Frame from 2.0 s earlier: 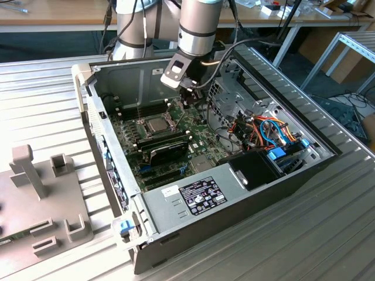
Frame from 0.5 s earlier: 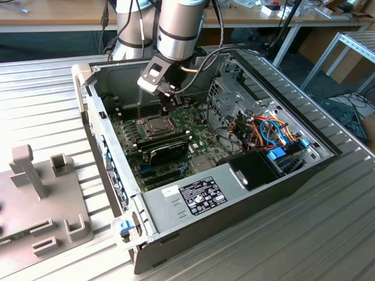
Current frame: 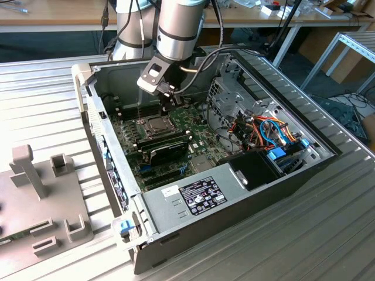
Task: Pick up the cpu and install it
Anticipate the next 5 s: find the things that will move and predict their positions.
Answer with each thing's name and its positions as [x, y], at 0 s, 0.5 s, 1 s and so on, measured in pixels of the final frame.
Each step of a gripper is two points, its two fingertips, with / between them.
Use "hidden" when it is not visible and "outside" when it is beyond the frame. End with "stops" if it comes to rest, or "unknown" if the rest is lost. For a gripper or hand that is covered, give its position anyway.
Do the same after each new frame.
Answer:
gripper: [164, 113]/[164, 113] [161, 114]/[161, 114] [154, 116]/[154, 116] [151, 118]/[151, 118] [150, 119]/[150, 119] [150, 120]/[150, 120] [150, 123]/[150, 122] stops

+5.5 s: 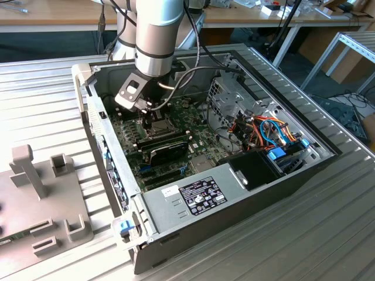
gripper: [148, 125]/[148, 125] [148, 123]/[148, 123] [149, 123]/[149, 123] [152, 122]/[152, 122] [156, 121]/[156, 121] [157, 121]/[157, 120] [158, 118]/[158, 118] [160, 117]/[160, 117] [160, 114]/[160, 114] stops

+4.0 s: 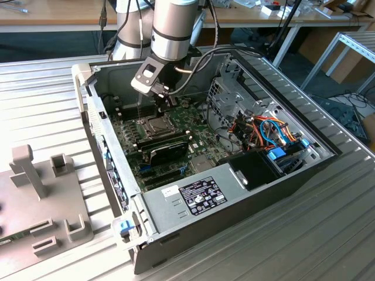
gripper: [160, 114]/[160, 114] [160, 113]/[160, 113] [161, 112]/[160, 112] [161, 112]/[160, 111] [161, 112]/[160, 111] [159, 112]/[159, 112] [156, 113]/[156, 113] [154, 113]/[154, 113] [153, 114]/[153, 114] [152, 114]/[152, 114] [150, 115]/[150, 114]

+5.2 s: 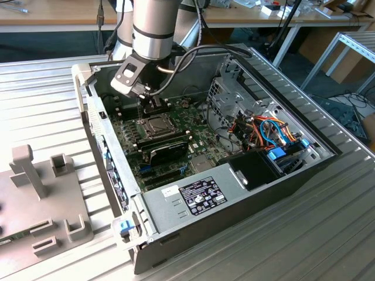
gripper: [148, 115]/[147, 115] [143, 116]/[143, 116] [143, 116]/[143, 116] [142, 116]/[142, 116] [142, 116]/[142, 116] [141, 116]/[141, 116] [139, 117]/[139, 117] [138, 116]/[138, 116] [137, 114]/[137, 114] [135, 112]/[135, 112] [134, 111]/[134, 111]

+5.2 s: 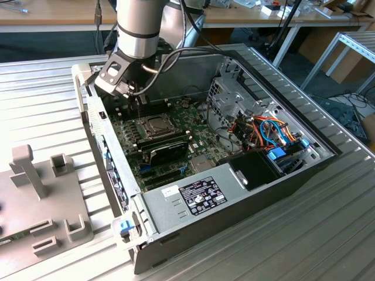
metal CPU socket lever: [139, 109] [139, 109] [139, 109] [139, 109] [140, 109] [142, 109] [146, 110] stops
gripper: [133, 110]/[133, 110] [132, 108]/[132, 108] [132, 108]/[132, 107] [132, 108]/[132, 107] [135, 108]/[135, 108] [137, 108]/[137, 108] [140, 107]/[140, 107] [141, 108]/[141, 107] [143, 107]/[143, 107] stops

